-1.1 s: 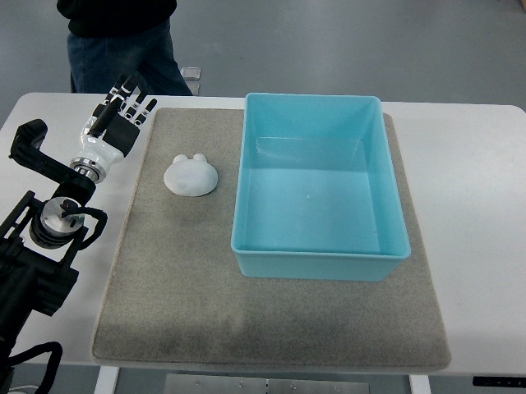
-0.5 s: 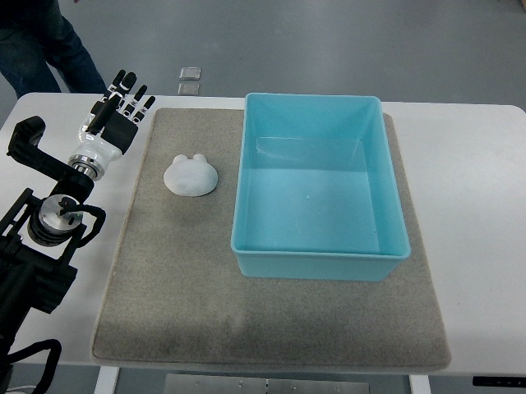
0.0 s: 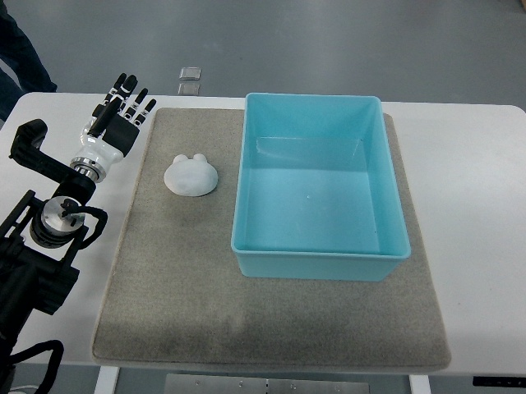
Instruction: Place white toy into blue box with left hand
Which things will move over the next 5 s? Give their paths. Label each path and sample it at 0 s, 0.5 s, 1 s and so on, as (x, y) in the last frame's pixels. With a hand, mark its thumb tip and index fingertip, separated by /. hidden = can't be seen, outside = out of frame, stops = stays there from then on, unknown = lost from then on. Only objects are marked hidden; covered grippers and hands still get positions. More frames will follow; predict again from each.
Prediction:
white plush toy: (191, 176) (191, 176) (191, 176) (191, 176) (191, 176) (191, 176) (191, 176) (191, 176) (191, 176) (191, 176) (192, 152)
left robot hand: (134, 77)/(124, 75) (134, 75)/(123, 71) (143, 79)/(132, 71) (140, 92)/(128, 68) (139, 106)/(134, 69) (144, 122)/(146, 70) (155, 150)/(166, 88) (163, 178)/(187, 114) (171, 194)/(200, 136) (178, 200)/(205, 153) (184, 171)/(203, 128)

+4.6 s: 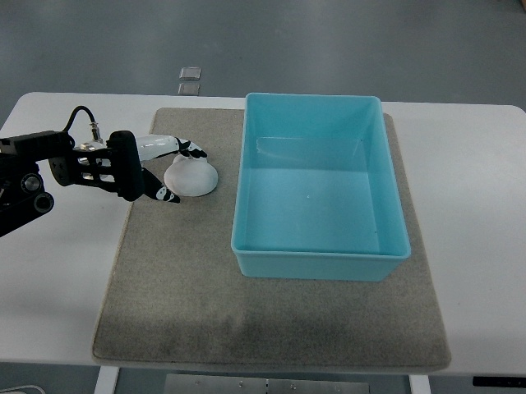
white plush toy: (191, 176) (192, 148) (193, 120) (256, 104) (305, 151) (312, 182) (318, 206) stops
left robot hand: (179, 201)/(206, 155) (185, 166)/(202, 124) (191, 132)/(198, 93) (253, 117)/(265, 73) (300, 164)/(318, 120) (298, 189)/(325, 141) (290, 188)/(329, 132) (272, 116)/(283, 63) (236, 60)/(229, 25) (174, 43)/(170, 34) (127, 43)/(130, 40)

